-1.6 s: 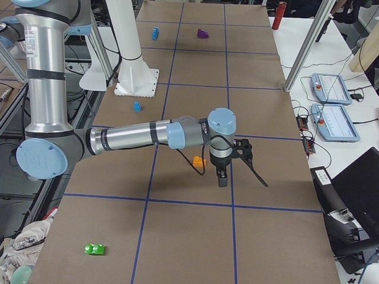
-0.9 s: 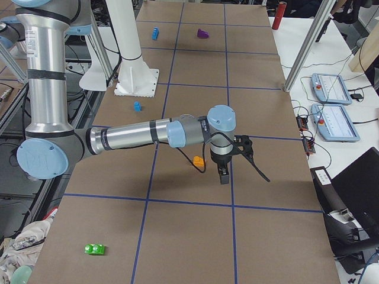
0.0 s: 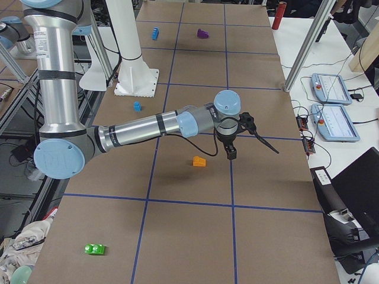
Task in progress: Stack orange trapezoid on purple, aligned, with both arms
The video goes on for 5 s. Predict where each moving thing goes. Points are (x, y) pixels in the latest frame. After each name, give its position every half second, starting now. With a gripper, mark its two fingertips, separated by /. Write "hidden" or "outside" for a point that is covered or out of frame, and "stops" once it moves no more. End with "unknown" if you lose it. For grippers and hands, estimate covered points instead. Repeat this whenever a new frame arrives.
purple trapezoid block: (203, 34) (203, 34) (203, 34) (203, 34) (203, 34) (203, 34) (206, 39) (210, 45) (208, 59) (206, 75) (205, 82)
robot's left gripper: outside (216, 3)/(214, 7) (207, 18)/(207, 23) (203, 29)/(201, 33) (201, 32)/(201, 34) (202, 32)/(201, 34) (206, 32)/(206, 34) (209, 40)/(209, 43) (207, 60)/(207, 63) (204, 75)/(204, 78) (204, 80)/(203, 83)

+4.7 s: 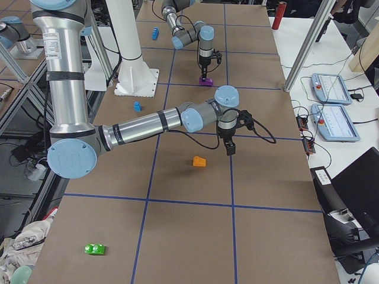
orange trapezoid block: (199, 162) (199, 162) (199, 162) (199, 162) (199, 162) (199, 162) (199, 162) (199, 161) (200, 161) (209, 136) (214, 113)
robot's left gripper: (204, 79)/(204, 81) (203, 81)/(203, 83) (202, 79)/(202, 84) (207, 62)/(206, 69) (213, 30)/(210, 35) (216, 11)/(212, 16) stops
robot's right gripper: (222, 138)/(229, 154) (222, 139)/(229, 154) (222, 139)/(229, 155) (220, 144)/(226, 160) (214, 147)/(217, 163) (207, 148)/(208, 164) (202, 150)/(203, 165) (200, 156)/(200, 167) (200, 157)/(201, 163) (209, 141)/(210, 146) (214, 105)/(215, 110)

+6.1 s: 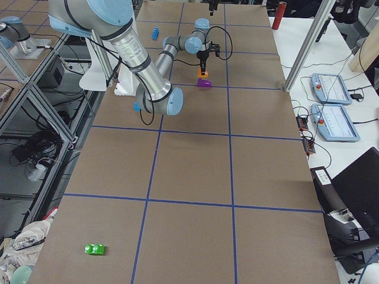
robot's left gripper: (216, 11)/(212, 16) (216, 11)/(212, 16) (216, 11)/(212, 16) (216, 11)/(212, 16) (216, 11)/(212, 16) (216, 11)/(212, 16) (216, 11)/(212, 16) (216, 11)/(212, 16) (216, 10)/(212, 15) (216, 2)/(213, 7) outside/(208, 1)
robot's right gripper: (203, 72)/(203, 75) (204, 73)/(204, 77) (204, 75)/(204, 78) (203, 75)/(203, 78) (202, 76)/(202, 80) (203, 78)/(204, 81) (203, 78)/(203, 82) (205, 73)/(206, 81) (214, 68)/(215, 77) (224, 80)/(228, 90) (228, 111)/(234, 124)

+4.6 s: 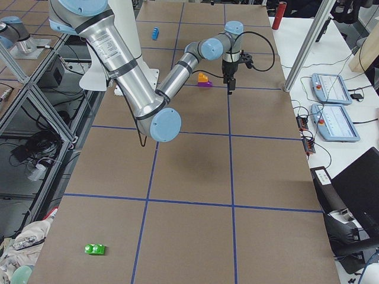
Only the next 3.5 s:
robot's left gripper: (216, 0)/(212, 6) outside/(208, 0) outside stops
robot's right gripper: (225, 84)/(229, 94) (228, 116)/(234, 129) (220, 148)/(226, 165) (208, 168)/(212, 187) (205, 173)/(208, 193) (206, 171)/(209, 191) (208, 169)/(211, 189) (208, 168)/(211, 188)

